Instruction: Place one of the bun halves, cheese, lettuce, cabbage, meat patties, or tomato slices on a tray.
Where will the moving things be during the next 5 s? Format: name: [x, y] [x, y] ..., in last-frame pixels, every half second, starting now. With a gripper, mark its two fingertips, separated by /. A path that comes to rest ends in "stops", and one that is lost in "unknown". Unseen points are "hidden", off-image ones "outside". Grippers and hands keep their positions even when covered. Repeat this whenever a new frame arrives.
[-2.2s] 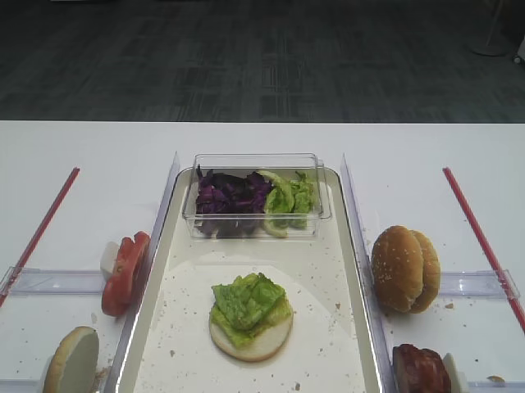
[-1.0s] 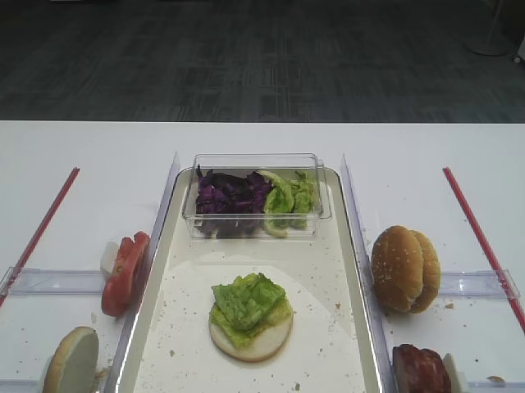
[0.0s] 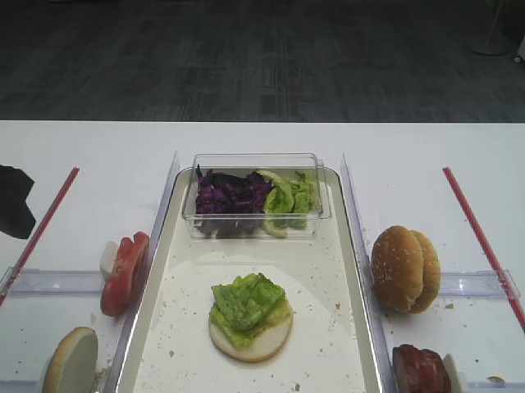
robot's left gripper: outside/[16, 228] [5, 219]/[43, 220] [16, 218]/[53, 216] [69, 228]/[106, 231] [110, 248]/[148, 253] [128, 251]/[164, 255] [134, 243]/[169, 248] [130, 260]/[165, 265] [131, 265]/[164, 270] [137, 244]/[169, 248] [139, 253]/[171, 256]

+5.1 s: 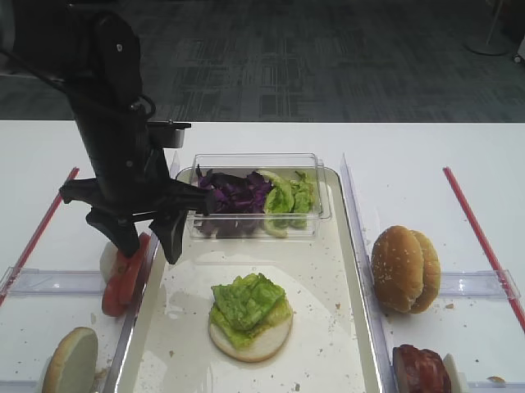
red tomato slice: [135, 269] [136, 269] [133, 269] [130, 269] [129, 268] [128, 262] [128, 242] [135, 212] [159, 207] [201, 204] [240, 205]
robot's left gripper: [139, 254]/[171, 257] [138, 260]/[169, 263] [132, 262]/[156, 265] [132, 261]/[142, 263] [133, 261]/[137, 262] [132, 260]/[135, 261] [129, 237]/[132, 238] [136, 199]/[140, 200] [153, 200]/[156, 200] [200, 202]/[203, 202] [239, 197]/[242, 197]

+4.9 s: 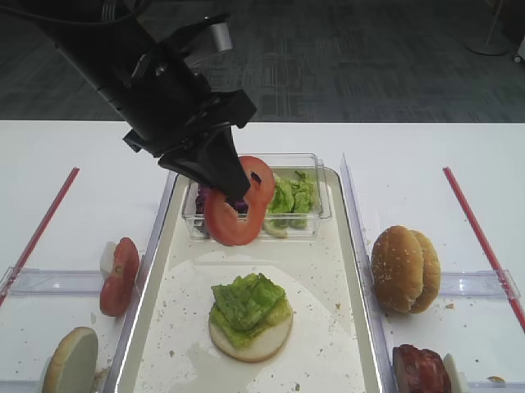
red tomato slice: [240, 201] [250, 229] [268, 254] [263, 265] [245, 275] [241, 289] [247, 297] [252, 311] [255, 312] stops
robot's left gripper: [240, 194]/[243, 194] [262, 226]/[264, 226] [266, 242]/[269, 241] [274, 272]/[276, 271] [247, 259]/[249, 259] [238, 286]/[241, 286] [244, 283]/[246, 282] [255, 308]/[258, 308] [257, 307]/[259, 306] [257, 299]/[259, 298] [256, 310]/[258, 309]

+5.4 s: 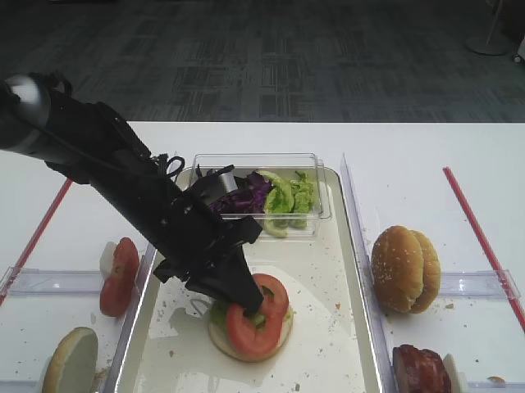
robot's left gripper: [256, 310]/[258, 309] [252, 311]/[262, 308] [253, 311]/[268, 306] [239, 295]/[254, 292] [224, 259]/[239, 258] [187, 230]/[203, 232] [152, 218]/[189, 229] [143, 215]/[185, 228] [100, 201]/[143, 217] [34, 190]/[81, 200] [0, 187]/[50, 195]

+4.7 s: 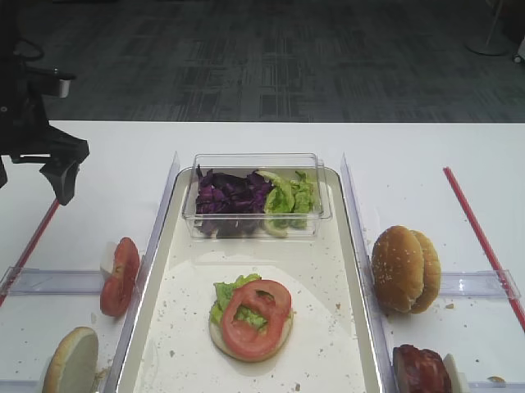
robot's left gripper: [8, 188]/[57, 196] outside/[45, 182] outside/[3, 159] outside outside outside stops

